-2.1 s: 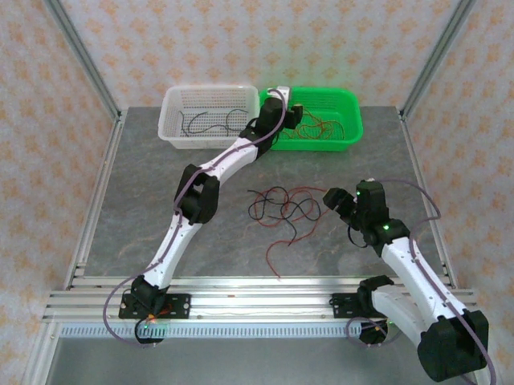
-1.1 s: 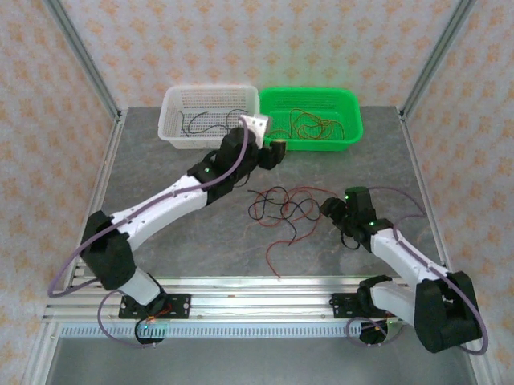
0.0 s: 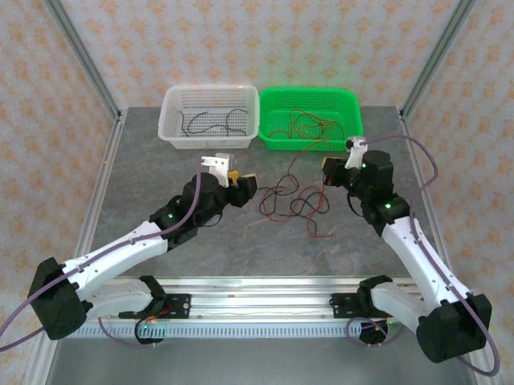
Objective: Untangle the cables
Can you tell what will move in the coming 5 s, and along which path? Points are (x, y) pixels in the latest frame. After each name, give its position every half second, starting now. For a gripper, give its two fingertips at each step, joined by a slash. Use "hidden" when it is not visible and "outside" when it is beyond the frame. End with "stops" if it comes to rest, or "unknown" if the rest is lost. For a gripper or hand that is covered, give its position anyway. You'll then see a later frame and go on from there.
red cable: (312, 185) (303, 176) (302, 164) (303, 152) (319, 134) (329, 113) (323, 108) (316, 116) (310, 125) stops
robot's left gripper: (238, 173)/(254, 176) (251, 170)/(266, 176) (274, 163)/(289, 168) (272, 180)/(284, 183) (236, 178)/(251, 181) (219, 187)/(235, 188) (218, 188)/(233, 189) (217, 191)/(233, 191) (217, 190)/(232, 189) (222, 195)/(237, 192) (230, 210)/(245, 206)
robot's right gripper: (326, 160)/(326, 160) (312, 155)/(312, 155) (306, 151)/(306, 151) (316, 131)/(316, 131) (328, 113)/(328, 113) (340, 86)/(340, 86) (330, 62)/(330, 62) (318, 61)/(318, 61) (314, 106)/(314, 106) (317, 116)/(329, 121) (327, 114)/(344, 118)

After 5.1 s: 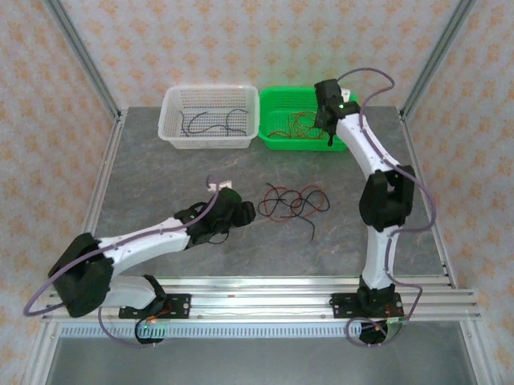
black cable: (278, 201) (278, 201) (278, 200) (282, 181) (281, 174) (279, 172) (269, 169) (247, 146) (222, 112) (210, 91) (210, 80)
robot's left gripper: (237, 212)/(251, 209) (252, 208)/(264, 206) (260, 205)/(260, 205) (266, 179)/(266, 179) (266, 174)/(266, 174) (264, 172)/(264, 172) (260, 166)/(260, 166) (238, 145)/(238, 145) (206, 94)/(206, 94) (186, 61)/(186, 61) (200, 60)/(200, 60)
robot's right gripper: (325, 121)/(343, 125) (325, 171)/(342, 175) (324, 189)/(339, 194) (307, 190)/(321, 195) (291, 187)/(302, 193) (293, 178)/(301, 187) (284, 175)/(287, 178) (314, 176)/(320, 180) (321, 176)/(333, 182) (320, 184)/(331, 190) (324, 192)/(335, 199)

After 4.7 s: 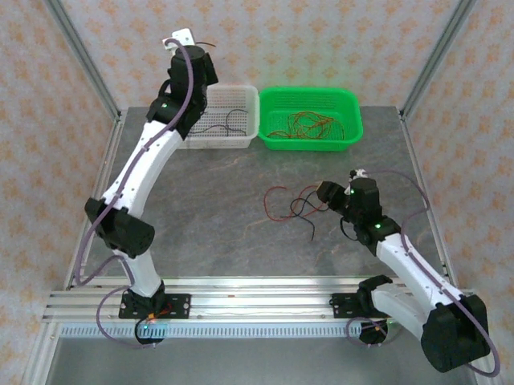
red cable: (295, 204) (295, 204) (295, 204) (295, 204) (295, 204) (295, 204) (295, 204) (293, 202) (292, 201) (291, 192) (289, 177)
black cable: (208, 84) (212, 77) (214, 86) (216, 106) (216, 121) stops
robot's left gripper: (191, 57)/(191, 57) (197, 50)/(197, 50) (200, 63)/(200, 63) (212, 112)/(212, 112) (205, 116)/(219, 113) (195, 112)/(211, 106) (188, 150)/(204, 143) (187, 153)/(202, 146) (185, 151)/(201, 144) (187, 151)/(202, 145) (203, 163)/(219, 159)
robot's right gripper: (322, 186)/(333, 193) (326, 192)/(336, 199) (328, 196)/(338, 202) (327, 200)/(338, 207) (327, 204)/(338, 211) (313, 208)/(326, 215) (292, 206)/(304, 210) (293, 209)/(300, 210) (291, 205)/(298, 207) (293, 205)/(294, 205) (290, 181)/(290, 181)

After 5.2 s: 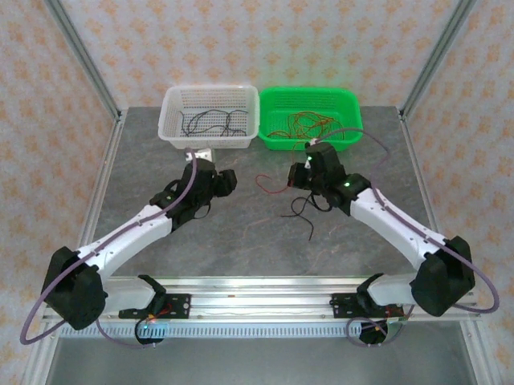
red cable: (288, 171) (305, 123) (307, 113) (300, 126) stops
black cable: (306, 210) (306, 210) (306, 210) (306, 210) (306, 210) (306, 210) (306, 210) (304, 209) (296, 203) (303, 177) (280, 212)
robot's left gripper: (215, 176)/(231, 173) (215, 185)/(230, 183) (219, 189)/(233, 187) (226, 196)/(242, 194) (246, 197)/(261, 198) (279, 194)/(289, 198) (285, 199)/(294, 204) (292, 201)/(297, 204) (281, 199)/(281, 199) (290, 171)/(290, 171) (291, 169)/(291, 169)
robot's right gripper: (292, 172)/(292, 172) (314, 113)/(314, 113) (306, 106)/(307, 106) (297, 121)/(305, 124) (304, 123)/(313, 126) (332, 161)/(343, 166) (335, 173)/(346, 177) (334, 177)/(345, 182) (335, 187)/(345, 192) (317, 197)/(326, 202) (310, 190)/(318, 193)

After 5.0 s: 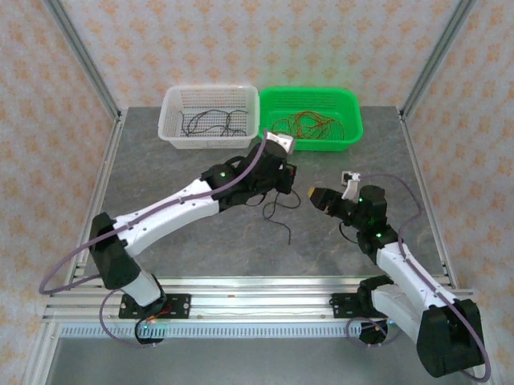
black cable: (280, 212) (277, 212) (277, 212) (277, 212) (276, 213) (276, 206) (274, 206) (272, 208) stops
robot's left gripper: (291, 169)/(291, 169) (275, 176)/(282, 178) (255, 195)/(262, 196) (239, 190)/(247, 190) (235, 191)/(244, 191) (249, 179)/(259, 183) (257, 183)/(264, 187) (260, 176)/(260, 176) (245, 156)/(245, 156) (227, 165)/(235, 165) (211, 167)/(220, 167)
robot's right gripper: (310, 190)/(318, 193) (316, 191)/(326, 195) (300, 196)/(310, 199) (294, 202)/(302, 203) (298, 201)/(298, 201) (284, 183)/(284, 183) (278, 182)/(279, 182) (280, 182)/(283, 180) (276, 189)/(290, 188) (258, 210)/(273, 207) (259, 204)/(261, 203)

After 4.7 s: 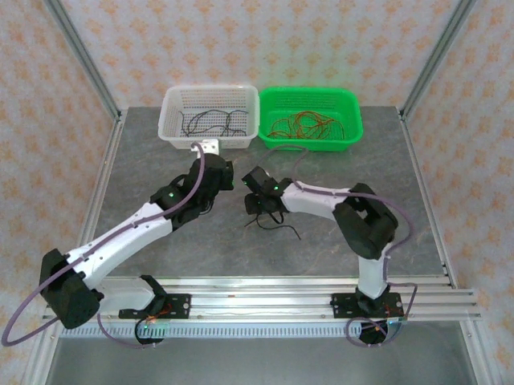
black cable: (270, 210) (271, 210) (271, 182) (264, 169) (265, 163) (267, 157) (268, 150) (238, 111) (225, 84) (217, 83) (215, 112)
robot's left gripper: (217, 163)/(226, 163) (211, 167)/(220, 167) (211, 181)/(221, 181) (227, 182)/(241, 186) (246, 179)/(262, 189) (251, 175)/(251, 175) (218, 156)/(218, 156) (208, 100)/(208, 100) (194, 67)/(194, 67) (196, 73)/(196, 73) (194, 106)/(197, 106)
robot's right gripper: (252, 206)/(264, 203) (261, 204)/(261, 204) (264, 172)/(264, 172) (264, 161)/(264, 161) (265, 159)/(265, 159) (273, 156)/(273, 156) (306, 153)/(306, 153) (303, 160)/(315, 163) (303, 180)/(315, 183) (309, 184)/(320, 188) (309, 187)/(319, 190)

